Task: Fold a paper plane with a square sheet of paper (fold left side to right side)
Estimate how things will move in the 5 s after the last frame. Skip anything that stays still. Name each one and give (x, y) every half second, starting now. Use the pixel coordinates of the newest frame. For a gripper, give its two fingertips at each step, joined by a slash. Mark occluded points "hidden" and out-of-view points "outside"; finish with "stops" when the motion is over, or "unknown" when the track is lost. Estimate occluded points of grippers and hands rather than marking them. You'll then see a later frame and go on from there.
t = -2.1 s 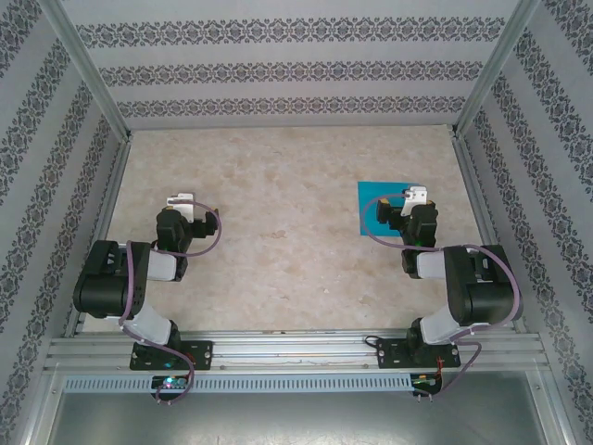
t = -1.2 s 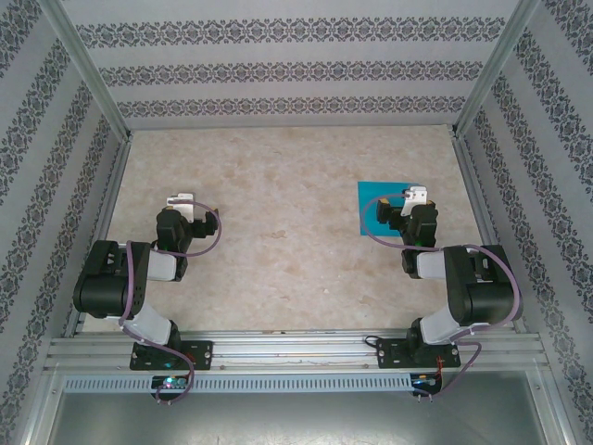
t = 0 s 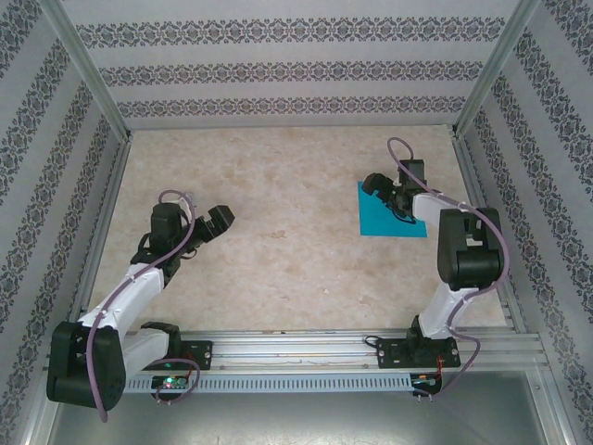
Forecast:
blue square paper sheet: (392, 210) (380, 213) (346, 234) (327, 247) (325, 249) (322, 250) (321, 249) (317, 247) (315, 247) (317, 235) (317, 221)
robot's left gripper: (211, 226)/(232, 213) (216, 233)/(237, 220) (215, 235)/(236, 221) (226, 241)/(247, 229) (278, 252)/(288, 249) (297, 259)/(305, 257) (296, 260)/(304, 258) (297, 259)/(304, 257) (296, 258)/(306, 255) (267, 229)/(283, 224) (253, 214)/(266, 216)
robot's right gripper: (369, 186)/(391, 202) (360, 188)/(382, 205) (322, 214)/(344, 231) (294, 223)/(318, 240) (333, 210)/(363, 218) (327, 231)/(358, 233) (321, 238)/(351, 240) (312, 242)/(340, 243) (316, 242)/(331, 243) (320, 231)/(328, 233) (313, 210)/(317, 209)

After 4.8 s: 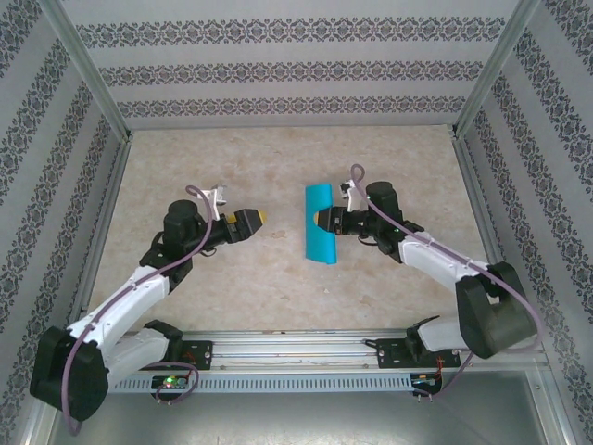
blue square paper sheet: (321, 223) (311, 218) (301, 213) (293, 214) (292, 234) (288, 249) (287, 251) (287, 252) (290, 252) (293, 252) (302, 251)
robot's left gripper: (249, 218)/(265, 216) (262, 205)/(271, 211) (278, 205)/(282, 212) (281, 207)/(281, 207) (278, 222)/(278, 222) (268, 245)/(269, 244) (265, 248)/(265, 248) (265, 250)/(265, 250) (267, 252)/(269, 251) (273, 243)/(282, 237) (288, 240)/(296, 234)
robot's right gripper: (314, 218)/(320, 218) (314, 206)/(316, 203) (301, 208)/(302, 205) (303, 204)/(307, 199) (324, 207)/(342, 206) (329, 223)/(342, 228) (320, 241)/(326, 244) (314, 244)/(314, 244) (313, 250)/(313, 250) stops

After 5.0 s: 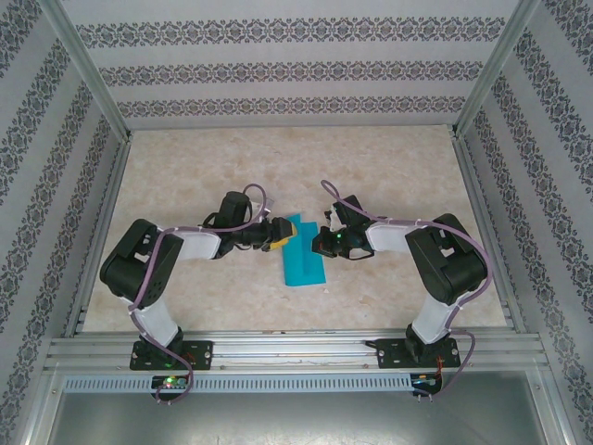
robot's left gripper: (288, 240)/(297, 234) (293, 237)/(298, 233) (294, 240)/(298, 238) (294, 241)/(298, 239) (294, 243)/(298, 241) (293, 242)/(298, 240) (287, 233)/(297, 230) (280, 246)/(293, 243) (288, 248)/(301, 246) stops
robot's right gripper: (313, 250)/(313, 251) (313, 251)/(313, 251) (312, 248)/(313, 248) (316, 233)/(327, 239) (302, 239)/(314, 246) (304, 245)/(309, 248) (308, 244)/(308, 244) (315, 247)/(315, 248) (317, 249)/(317, 249) (316, 246)/(321, 249) (334, 236)/(344, 240)

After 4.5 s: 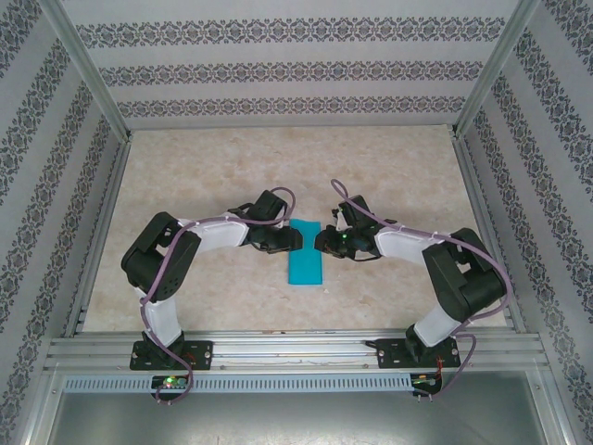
robot's right gripper: (316, 247)/(321, 249) (334, 236)/(344, 240) (337, 236)/(348, 241) (337, 237)/(348, 241) (337, 239)/(348, 244) (336, 241)/(346, 246) (319, 254)/(320, 254) (316, 259)/(316, 259) stops

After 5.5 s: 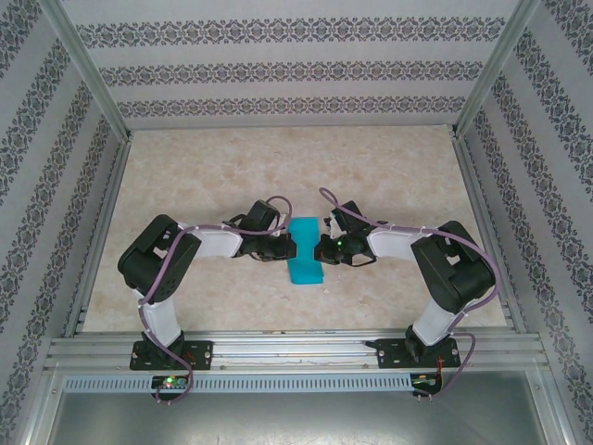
robot's left gripper: (294, 255)/(296, 254) (278, 252)/(279, 252) (299, 247)/(300, 247) (298, 257)/(299, 257) (298, 257)/(298, 257) (298, 257)/(299, 257) (297, 257)/(298, 257) (289, 271)/(290, 271) (285, 268)/(286, 268) (295, 263)/(296, 263) (295, 270)/(295, 269)
robot's right gripper: (316, 259)/(317, 259) (316, 258)/(317, 259) (316, 258)/(316, 259) (316, 258)/(316, 259) (314, 258)/(315, 258) (304, 247)/(304, 247) stops

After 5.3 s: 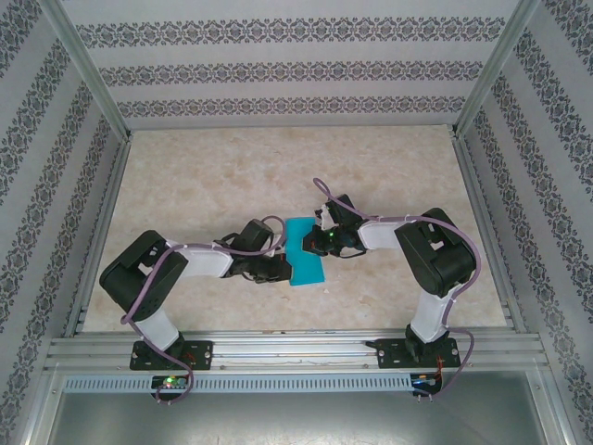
robot's left gripper: (291, 278)/(292, 278) (290, 286)/(290, 286) (285, 286)/(286, 286) (297, 261)/(297, 261) (296, 265)/(297, 265) (298, 266)/(298, 266) (298, 265)/(299, 265) (301, 254)/(301, 254) (298, 254)/(298, 254) (296, 249)/(296, 249) (287, 229)/(288, 229)
robot's right gripper: (304, 249)/(304, 249) (304, 249)/(304, 249) (304, 249)/(304, 250) (304, 249)/(304, 250) (304, 249)/(305, 249) (312, 253)/(313, 253) (313, 272)/(313, 273) stops

